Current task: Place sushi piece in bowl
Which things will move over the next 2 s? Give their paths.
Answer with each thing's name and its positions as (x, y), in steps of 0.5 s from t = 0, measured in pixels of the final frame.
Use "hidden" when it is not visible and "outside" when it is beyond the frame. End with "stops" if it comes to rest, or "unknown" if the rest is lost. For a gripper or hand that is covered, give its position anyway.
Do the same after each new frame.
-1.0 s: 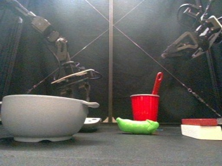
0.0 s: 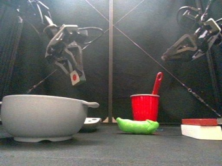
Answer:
sushi piece with red centre: (78, 78) (77, 78) (76, 78) (73, 87) (71, 96)
robot's left gripper: (70, 62) (80, 50) (65, 58) (62, 69) (63, 71)

